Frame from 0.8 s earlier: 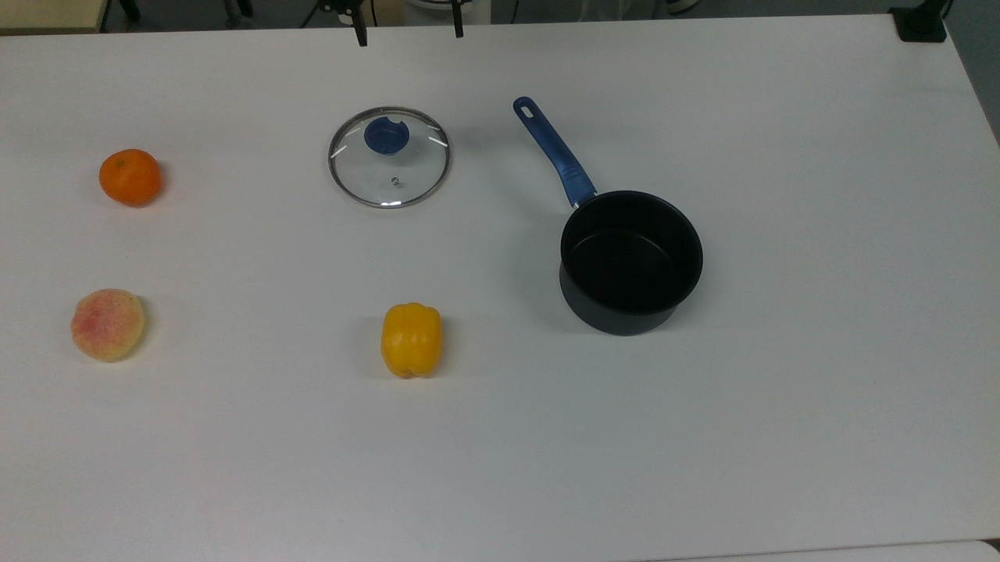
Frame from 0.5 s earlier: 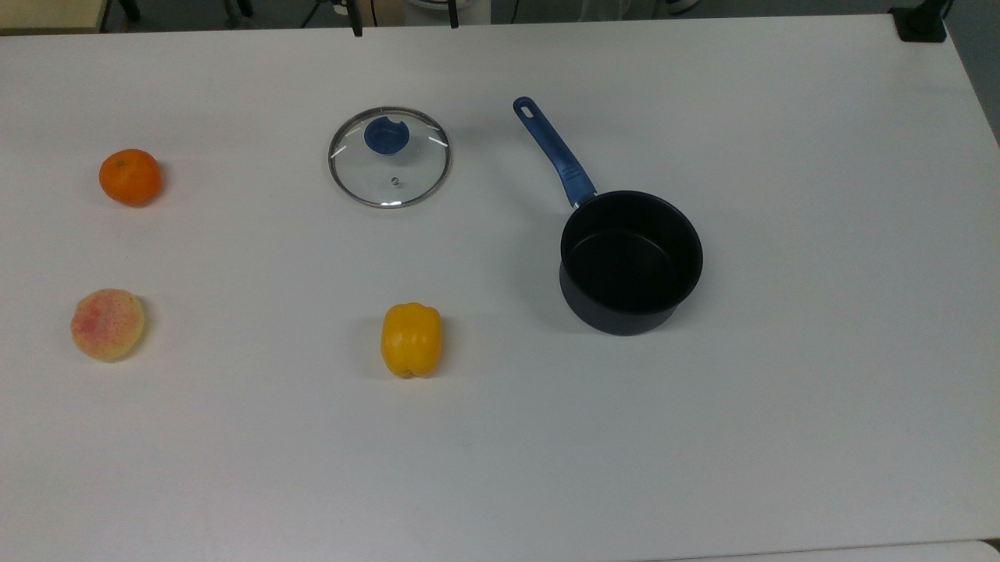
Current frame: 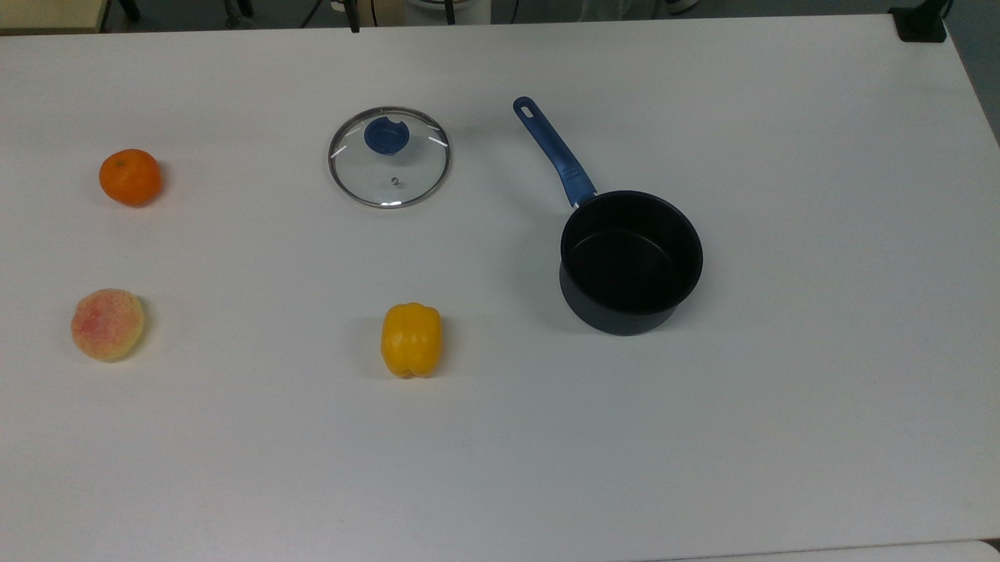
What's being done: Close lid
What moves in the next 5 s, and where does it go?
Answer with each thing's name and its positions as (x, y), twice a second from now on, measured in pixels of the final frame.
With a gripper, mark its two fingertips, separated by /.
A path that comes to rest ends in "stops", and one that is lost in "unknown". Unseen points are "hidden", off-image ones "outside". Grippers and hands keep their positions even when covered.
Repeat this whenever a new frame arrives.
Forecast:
glass lid with blue knob: (389, 156) (389, 156) (389, 156) (389, 156) (389, 156) (389, 156) (390, 156) (386, 155) (396, 151) (485, 178) (567, 211)
gripper: (359, 27)/(446, 20) (355, 15)/(439, 2) outside (356, 48)/(429, 43) (346, 100)/(412, 111) (354, 126)/(416, 141) (362, 131)/(422, 146) (375, 143)/(404, 150) (368, 137)/(401, 144) (473, 162)/(510, 164) (571, 217)/(606, 215)

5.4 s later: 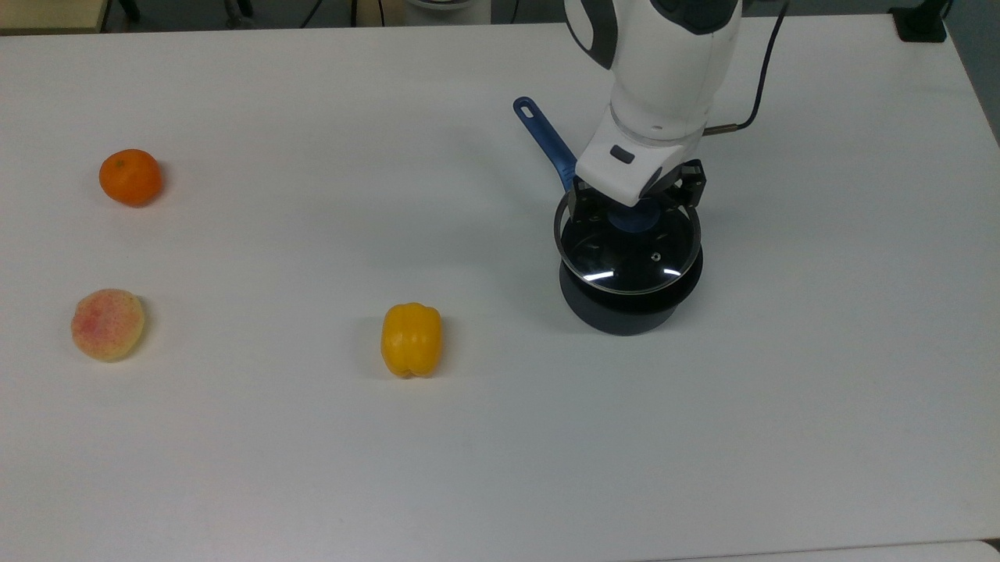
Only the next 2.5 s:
glass lid with blue knob: (627, 236) (625, 251) (635, 254) stops
gripper: (610, 227)/(644, 222) (609, 245)/(642, 240) (622, 252)/(655, 247) (613, 252)/(662, 245) (594, 205)/(670, 195) (490, 25)/(576, 27)

